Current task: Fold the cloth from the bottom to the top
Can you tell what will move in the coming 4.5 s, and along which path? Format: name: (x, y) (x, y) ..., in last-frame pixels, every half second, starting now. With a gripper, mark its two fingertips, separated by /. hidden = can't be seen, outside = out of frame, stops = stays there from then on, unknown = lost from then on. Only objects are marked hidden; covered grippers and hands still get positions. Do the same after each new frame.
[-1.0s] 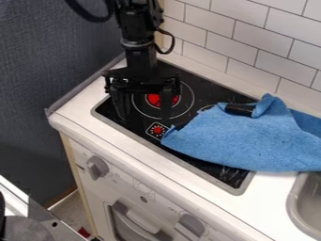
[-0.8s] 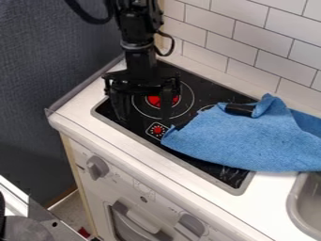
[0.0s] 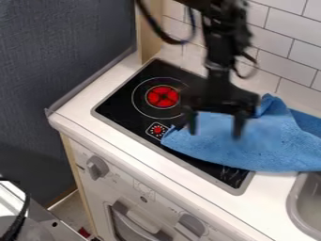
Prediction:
blue cloth: (262, 138) (263, 139) (261, 139) (246, 124) (236, 110) (210, 100) (195, 97) (197, 96) (199, 95) (201, 94)
black gripper: (193, 134)/(236, 139) (215, 149)/(254, 158) (214, 148)/(250, 161) (191, 120)/(223, 132) (182, 98)/(212, 108) (154, 92)/(184, 102) (140, 83)/(172, 93) (166, 79)/(200, 89) (191, 74)/(228, 84) (217, 70)/(256, 79)

